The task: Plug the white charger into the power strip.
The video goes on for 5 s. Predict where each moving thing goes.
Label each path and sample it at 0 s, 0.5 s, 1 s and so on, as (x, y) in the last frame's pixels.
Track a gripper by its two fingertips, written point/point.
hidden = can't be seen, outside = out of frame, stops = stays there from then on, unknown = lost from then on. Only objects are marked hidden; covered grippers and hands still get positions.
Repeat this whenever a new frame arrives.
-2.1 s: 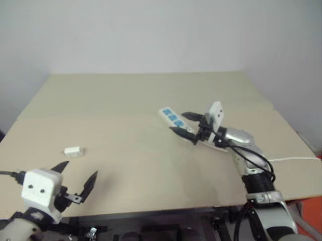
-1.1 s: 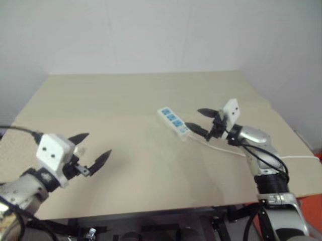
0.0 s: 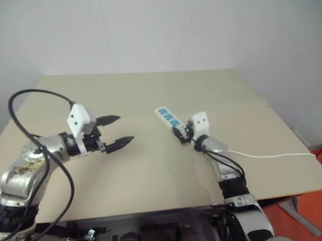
white power strip with blue sockets: (171, 122) (170, 122) (170, 122) (170, 122) (170, 122) (170, 122) (152, 136) (144, 156) stops
left gripper: (121, 117)/(134, 137) (122, 118)/(135, 138) (122, 118)/(135, 138) (122, 119)/(136, 138) (123, 119)/(136, 139) (119, 119)/(132, 139) (95, 116)/(102, 140) (68, 129)/(62, 152) (68, 138)/(61, 156) (71, 142)/(66, 160) (73, 145)/(69, 161)
right gripper: (172, 127)/(188, 120) (168, 128)/(185, 123) (168, 129)/(185, 123) (169, 130)/(185, 124) (170, 131)/(186, 125) (169, 131)/(185, 126) (160, 146)/(171, 134) (158, 166)/(164, 148) (157, 167)/(163, 149) stops

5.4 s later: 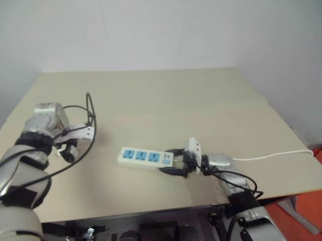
white power strip with blue sockets: (145, 159) (145, 160) (143, 165) (141, 168) (138, 174) stops
white charger: (67, 154) (73, 150) (103, 137) (136, 145) (146, 153) (147, 163) (149, 165) (148, 167) (145, 169) stops
left gripper: (74, 147)/(72, 162) (80, 146)/(79, 156) (110, 133)/(110, 143) (142, 140)/(142, 150) (153, 148)/(155, 158) (153, 158)/(154, 167) (155, 160)/(156, 170) (154, 162)/(155, 172) (151, 163)/(152, 173) stops
right gripper: (158, 169)/(165, 151) (158, 170)/(164, 153) (157, 175)/(161, 156) (157, 177)/(159, 158) (155, 182)/(155, 162) stops

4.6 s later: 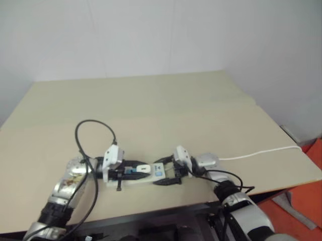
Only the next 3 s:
white power strip with blue sockets: (136, 175) (136, 175) (139, 174) (141, 173) (144, 172) stops
white charger: (143, 170) (145, 171) (147, 170) (150, 169) (153, 168) stops
left gripper: (149, 165)/(150, 174) (150, 165)/(152, 175) (145, 162)/(146, 177) (137, 159)/(138, 178) (129, 156)/(129, 180) (110, 157)/(112, 182) (90, 159)/(95, 185)
right gripper: (152, 183)/(153, 163) (153, 183)/(154, 163) (157, 182)/(157, 162) (161, 181)/(161, 161) (171, 177)/(171, 158) (188, 173)/(190, 153) (205, 168)/(210, 148)

